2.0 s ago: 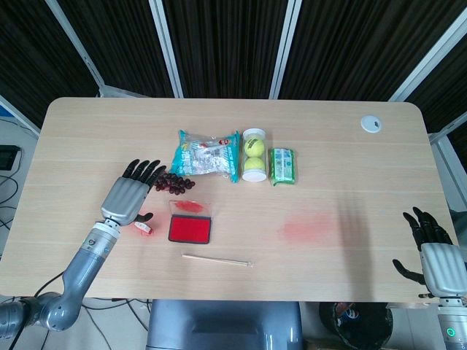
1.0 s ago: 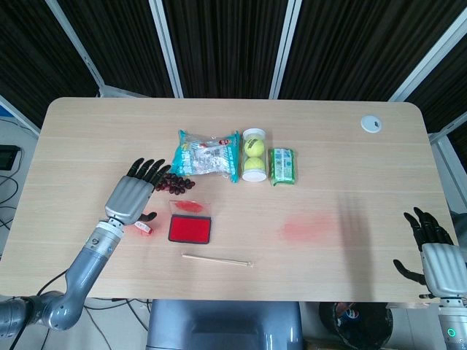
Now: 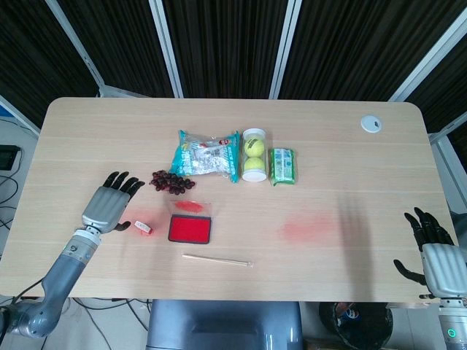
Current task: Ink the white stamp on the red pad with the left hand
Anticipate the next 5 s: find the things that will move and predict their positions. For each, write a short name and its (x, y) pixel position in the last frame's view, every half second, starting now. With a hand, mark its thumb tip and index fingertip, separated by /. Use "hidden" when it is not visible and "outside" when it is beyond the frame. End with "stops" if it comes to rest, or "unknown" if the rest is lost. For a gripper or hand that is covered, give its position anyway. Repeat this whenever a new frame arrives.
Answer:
small white stamp: (144, 228) (144, 228) (144, 228) (144, 228) (144, 228) (144, 228) (142, 227) (144, 224) (159, 226) (171, 228) (179, 228)
left robot hand: (130, 223)/(144, 183) (124, 230)/(136, 201) (134, 234)/(144, 212) (140, 235)/(148, 219) (142, 233)/(148, 221) (142, 233)/(147, 222) (142, 230)/(145, 222) (146, 227)/(147, 219) (160, 230)/(162, 223) (173, 232)/(174, 224) (182, 232)/(183, 225)

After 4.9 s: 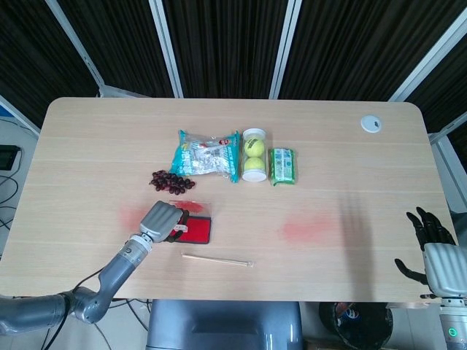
small white stamp: (179, 228) (180, 228) (182, 225) (181, 229) (179, 228) (159, 225) (144, 225) (147, 228) stops
left robot hand: (182, 232)/(183, 225) (182, 232)/(184, 225) (185, 229)/(186, 222) (184, 233)/(185, 225) (182, 232)/(183, 225) (161, 229)/(162, 221) (146, 228)/(147, 220) (149, 232)/(150, 224) stops

